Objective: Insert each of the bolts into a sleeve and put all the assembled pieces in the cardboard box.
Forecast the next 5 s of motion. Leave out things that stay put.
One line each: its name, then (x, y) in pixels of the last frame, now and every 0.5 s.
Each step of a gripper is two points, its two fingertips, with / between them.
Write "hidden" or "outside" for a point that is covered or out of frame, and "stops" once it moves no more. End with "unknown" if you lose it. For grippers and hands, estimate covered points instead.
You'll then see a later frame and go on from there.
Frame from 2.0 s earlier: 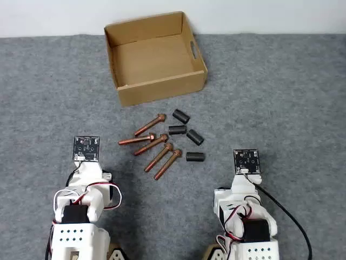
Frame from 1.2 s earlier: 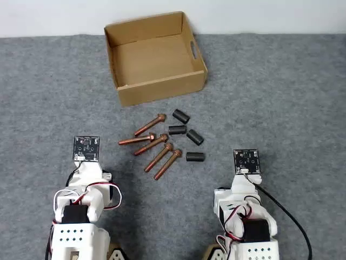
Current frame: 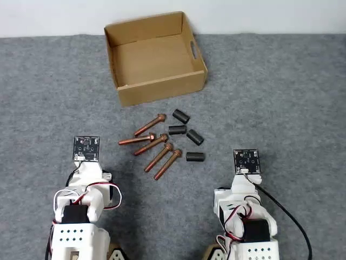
right gripper: (231, 188)/(236, 188) (231, 188)/(236, 188) (229, 175)/(238, 175) (229, 167)/(239, 164) (216, 163)/(222, 153) (199, 162)/(202, 147) (195, 163)/(197, 149) (196, 161)/(198, 149) (197, 159)/(199, 150) (215, 155)/(221, 149) (238, 149)/(247, 148)

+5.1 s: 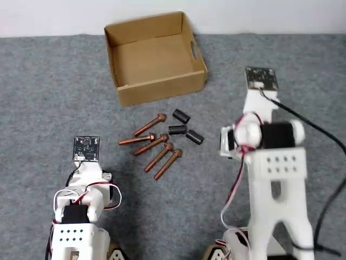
black sleeve: hidden hidden hidden hidden hidden hidden hidden hidden (262, 175) (254, 165) (217, 162)
copper bolt: (137, 140) (137, 140) (137, 140) (137, 140) (137, 140) hidden hidden hidden (120, 142) (117, 136) (119, 136)
left gripper: (94, 174)/(98, 174) (94, 174)/(98, 174) (89, 151)/(94, 152) (104, 136)/(110, 142) (132, 130)/(139, 144) (136, 132)/(142, 144) (140, 135)/(144, 143) (141, 134)/(145, 140) (128, 130)/(134, 135) (114, 127)/(124, 129) (110, 129)/(123, 128)
right gripper: (242, 148)/(252, 147) (247, 172)/(258, 172) (256, 183)/(267, 184) (259, 185)/(269, 187) (259, 185)/(270, 187) (259, 185)/(270, 187) (259, 185)/(270, 187) (259, 184)/(270, 186) (257, 177)/(270, 180) (247, 165)/(261, 167) (210, 164)/(225, 162)

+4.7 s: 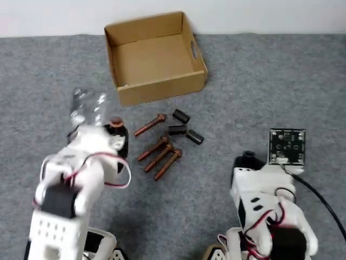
black sleeve: (249, 158) (196, 165) (154, 170) (152, 165) (151, 164) (157, 164) (176, 155) (192, 141) (193, 96) (173, 51) (166, 55)
copper bolt: (116, 132) (122, 138) (127, 144) (131, 146) (141, 154) (157, 161) (176, 153) (192, 139) (193, 97) (174, 53) (168, 57)
left gripper: (109, 125)/(122, 126) (110, 131)/(124, 130) (111, 136)/(126, 133) (117, 139)/(131, 136) (128, 145)/(146, 146) (129, 149)/(147, 154) (107, 143)/(117, 145) (91, 142)/(95, 143) (98, 160)/(102, 160) (94, 157)/(98, 157) (94, 158)/(98, 158)
right gripper: (241, 159)/(256, 160) (189, 167)/(204, 163) (147, 173)/(161, 164) (145, 168)/(157, 158) (145, 166)/(157, 155) (152, 164)/(164, 153) (170, 156)/(183, 146) (185, 141)/(199, 134) (186, 97)/(200, 95) (167, 53)/(179, 50) (161, 56)/(172, 53)

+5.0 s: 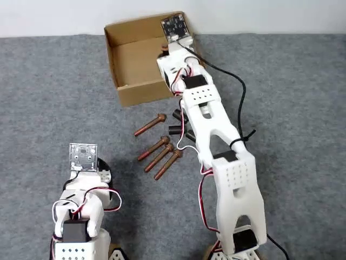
black sleeve: (166, 55) hidden hidden hidden hidden hidden hidden hidden (185, 74) stops
copper bolt: (168, 57) hidden hidden hidden (185, 64) stops
black sleeve: (181, 116) (181, 116) (181, 116) (181, 116) (181, 116) hidden hidden hidden hidden (228, 167) (236, 173)
right gripper: (161, 56)/(172, 53) (172, 61)/(187, 57) (178, 76)/(192, 73) (177, 103)/(189, 97) (177, 121)/(188, 114) (178, 122)/(187, 116) (184, 125)/(194, 121) (202, 136)/(212, 133) (220, 148)/(231, 146) (221, 168)/(234, 168) (229, 174)/(242, 176)

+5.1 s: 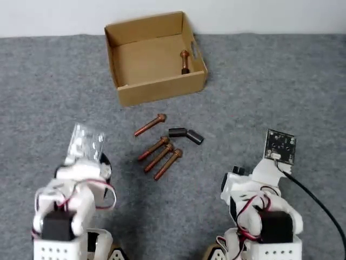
black sleeve: (238, 174) (237, 174) (237, 174) (237, 174) (237, 174) (237, 174) (239, 172) (197, 156) (163, 164) (159, 163) (159, 161)
copper bolt: (154, 148) (154, 148) (154, 148) (154, 148) (155, 147) hidden (141, 147) (138, 129) (135, 127) (141, 133) (143, 133)
left gripper: (97, 152)/(102, 153) (116, 146)/(122, 149) (138, 136)/(146, 147) (150, 138)/(159, 149) (155, 142)/(159, 148) (153, 134)/(158, 139) (143, 134)/(150, 138) (133, 119)/(145, 120) (122, 115)/(137, 114) (128, 120)/(143, 120) (129, 121)/(144, 121)
right gripper: (231, 174)/(244, 177) (230, 174)/(243, 178) (230, 174)/(243, 178) (230, 174)/(243, 178) (230, 174)/(243, 178) (230, 174)/(243, 178) (231, 173)/(245, 175) (190, 160)/(205, 157) (157, 168)/(170, 159) (152, 168)/(165, 157) (153, 166)/(165, 155)

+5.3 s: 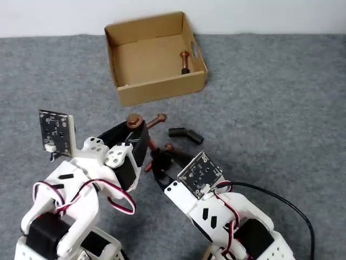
black sleeve: (160, 159) (162, 160) (165, 162) (175, 154) (185, 146) (193, 131) (181, 87) (168, 51) (161, 61) hidden hidden
copper bolt: (143, 133) (154, 145) (163, 159) (175, 152) (186, 145) (193, 131) (181, 89) (168, 54) (161, 63) hidden hidden
left gripper: (129, 121)/(144, 121) (142, 133)/(157, 133) (143, 141)/(169, 150) (109, 135)/(120, 138) (97, 142)/(101, 142) (99, 155)/(103, 155) (101, 157)/(104, 157) (101, 157)/(104, 157) (101, 157)/(104, 157) (99, 157)/(103, 157) (95, 157)/(99, 157)
right gripper: (154, 165)/(166, 153) (156, 166)/(168, 153) (159, 165)/(171, 153) (169, 156)/(181, 146) (179, 148)/(192, 140) (185, 134)/(199, 128) (174, 91)/(187, 87) (162, 54)/(174, 51) (156, 64)/(167, 60) (159, 71)/(173, 66) (164, 84)/(178, 79)

